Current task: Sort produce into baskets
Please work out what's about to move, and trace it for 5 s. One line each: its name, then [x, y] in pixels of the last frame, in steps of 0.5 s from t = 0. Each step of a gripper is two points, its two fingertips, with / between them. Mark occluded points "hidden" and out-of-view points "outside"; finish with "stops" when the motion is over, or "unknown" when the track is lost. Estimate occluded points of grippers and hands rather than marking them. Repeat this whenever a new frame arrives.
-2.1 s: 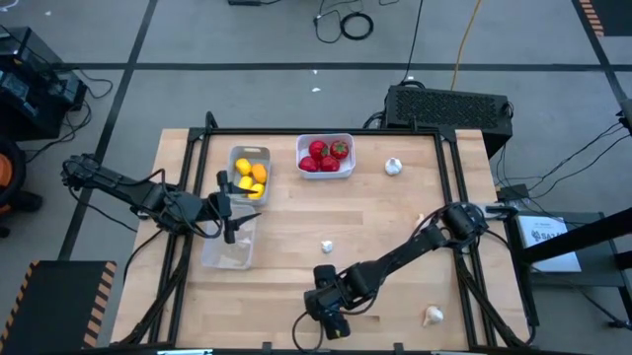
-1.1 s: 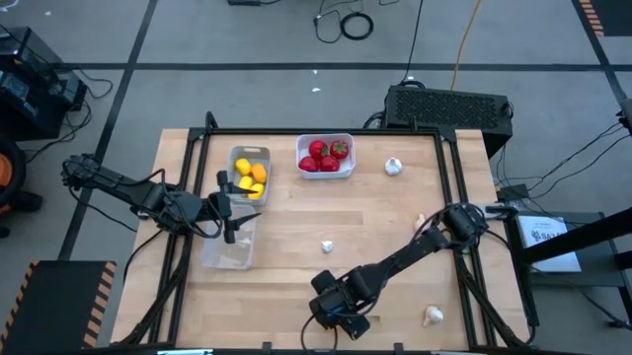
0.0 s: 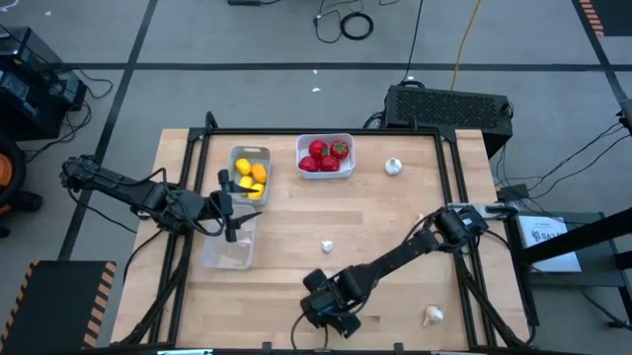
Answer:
robot's left gripper: [260, 192]/[262, 211] [250, 179]/[257, 196] [225, 155]/[239, 168] [223, 150]/[237, 162] [232, 157]/[244, 171] [251, 184]/[256, 200] [301, 234]/[296, 252] [327, 236]/[324, 253] [331, 237]/[328, 253] [332, 238]/[329, 253] [325, 240]/[324, 248]
robot's right gripper: [326, 316]/[318, 305] [292, 229]/[287, 216] [247, 167]/[250, 155] [246, 160]/[251, 148] [246, 161]/[254, 145] [323, 184]/[330, 168] [355, 214]/[360, 196] [353, 237]/[359, 223] [343, 237]/[348, 224] stops

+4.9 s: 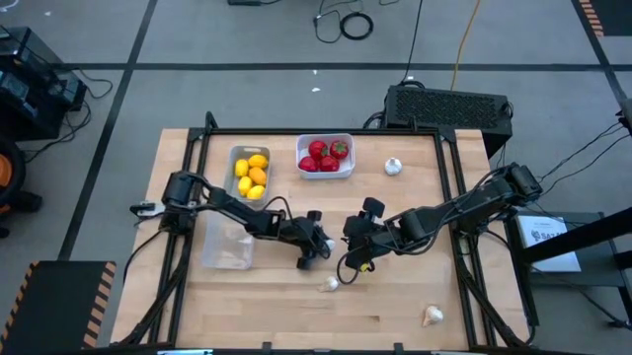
small white garlic bulb: [329, 245] [283, 244] hidden hidden hidden hidden hidden hidden hidden hidden [223, 237]
robot's left gripper: [330, 241]/[329, 249] [288, 240]/[286, 249] [246, 242]/[246, 251] [233, 232]/[235, 243] [230, 230]/[232, 245] [287, 260]/[283, 276] [319, 267]/[313, 282] [319, 274]/[313, 289] [317, 287]/[312, 303] [322, 287]/[318, 303] [324, 282]/[323, 297]
robot's right gripper: [342, 237]/[347, 224] [347, 236]/[351, 223] [340, 237]/[344, 223] [339, 237]/[342, 224] [336, 237]/[340, 224] [337, 237]/[341, 224] [339, 240]/[344, 227] [337, 235]/[344, 223] [330, 246]/[338, 235] [335, 268]/[341, 257] [336, 270]/[343, 259]

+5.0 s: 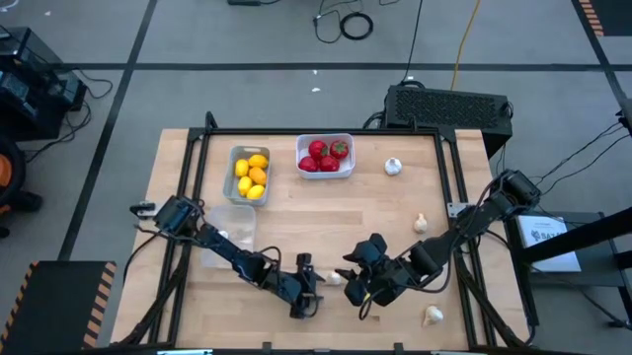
garlic bulb with long stem: [333, 279] hidden hidden [354, 280] [354, 280] [351, 276] [346, 269] [342, 262] stops
robot's left gripper: [324, 282]/[323, 297] [323, 278]/[322, 294] [333, 277]/[332, 293] [339, 278]/[337, 295] [343, 278]/[341, 295] [343, 273]/[342, 289] [343, 273]/[341, 289] [340, 266]/[338, 282] [339, 263]/[339, 278] [332, 262]/[333, 277] [331, 260]/[332, 275]
robot's right gripper: [336, 270]/[343, 259] [336, 269]/[343, 257] [336, 269]/[343, 257] [346, 285]/[351, 273] [368, 287]/[376, 277] [362, 295]/[363, 293] [356, 290]/[356, 290] [345, 288]/[345, 287] [347, 302]/[347, 302] [344, 295]/[344, 295] [341, 286]/[341, 286]

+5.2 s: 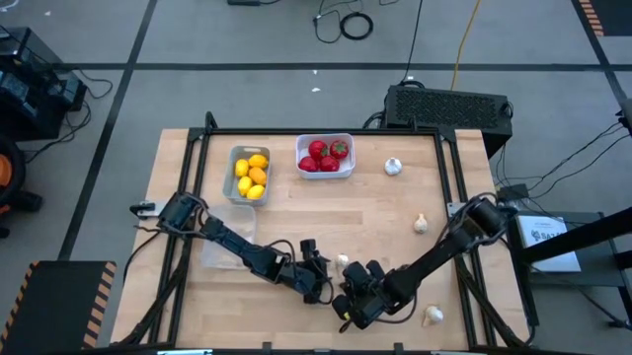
garlic bulb with long stem: [342, 262] [342, 262] [342, 258] [343, 256] [342, 255] [342, 250] [342, 250] [342, 249] [342, 248] [344, 246] [347, 244]
robot's left gripper: [330, 262]/[331, 277] [331, 261]/[332, 276] [331, 261]/[332, 276] [328, 262]/[329, 277] [328, 262]/[329, 277] [326, 254]/[328, 268] [334, 246]/[335, 260] [330, 247]/[331, 261] [336, 238]/[334, 252] stops
robot's right gripper: [341, 285]/[341, 285] [347, 282]/[347, 282] [339, 276]/[339, 276] [343, 285]/[343, 285] [343, 267]/[343, 267] [335, 269]/[335, 269] [351, 275]/[351, 275] [353, 284]/[353, 284] [352, 285]/[352, 285] stops

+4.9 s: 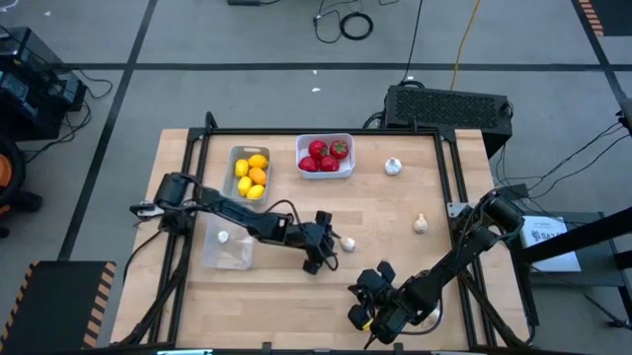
garlic bulb with long stem: [347, 244] [349, 244] [348, 244] [348, 247] [341, 237] [294, 245] [255, 237] [228, 233] hidden hidden [242, 248]
robot's left gripper: [340, 239]/[336, 253] [343, 230]/[339, 244] [347, 235]/[342, 249] [342, 241]/[340, 246] [337, 235]/[337, 235] [292, 242]/[292, 243] [221, 240]/[221, 241] [220, 229]/[222, 237] [267, 235]/[266, 246] [287, 226]/[286, 237] [265, 193]/[266, 206]
robot's right gripper: [349, 287]/[349, 287] [348, 288]/[348, 288] [347, 288]/[347, 288] [346, 286]/[346, 286] [347, 281]/[347, 281] [343, 265]/[343, 265] [336, 246]/[336, 246] [335, 245]/[335, 245] [349, 246]/[349, 246] [386, 194]/[387, 193] [384, 166]/[393, 162]

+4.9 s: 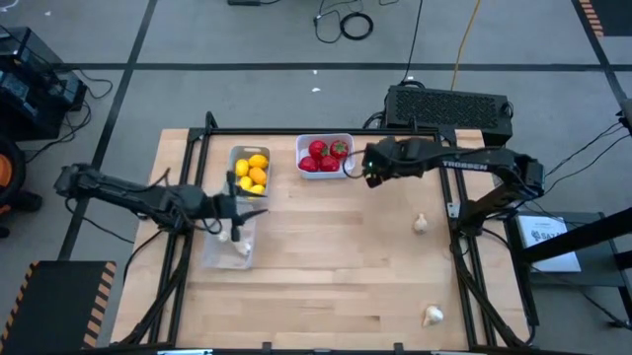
large white garlic bulb: hidden [393, 167] [393, 167] [393, 167] [392, 169] [387, 172] [354, 194] [299, 223] [254, 232] [234, 230] [238, 234]
robot's left gripper: [268, 198]/[269, 210] [266, 187]/[267, 199] [266, 188]/[267, 200] [266, 188]/[267, 200] [266, 188]/[267, 200] [256, 188]/[257, 201] [255, 189]/[256, 201] [255, 177]/[257, 188] stops
robot's right gripper: [385, 169]/[393, 165] [383, 156]/[396, 150] [381, 157]/[393, 152] [385, 160]/[397, 156] [388, 161]/[391, 160] [384, 164]/[384, 164] [357, 187]/[357, 187] [307, 219]/[307, 219] [254, 229]/[254, 229] [235, 223]/[236, 220] [242, 226]/[246, 216]

